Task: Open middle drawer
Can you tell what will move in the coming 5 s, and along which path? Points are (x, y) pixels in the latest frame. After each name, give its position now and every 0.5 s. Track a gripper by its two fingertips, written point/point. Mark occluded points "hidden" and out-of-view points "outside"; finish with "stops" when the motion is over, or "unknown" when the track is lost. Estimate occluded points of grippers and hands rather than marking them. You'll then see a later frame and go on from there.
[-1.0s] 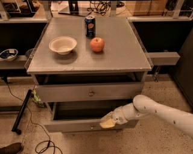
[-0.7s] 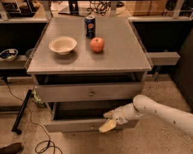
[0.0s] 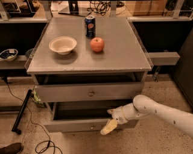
robot gripper: (102, 133)/(107, 111) (100, 132)/(107, 113) (100, 128)/(106, 114) (100, 125)/(104, 115) (101, 122)/(103, 116) (101, 122)/(103, 116) (101, 122)/(103, 116) (102, 121)/(103, 117) (102, 120)/(102, 117) stops

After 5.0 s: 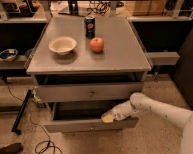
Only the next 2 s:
robot gripper: (102, 119)/(102, 117) (101, 119)/(101, 117) (102, 119)/(102, 117) (101, 120)/(102, 117) (99, 124)/(102, 116)

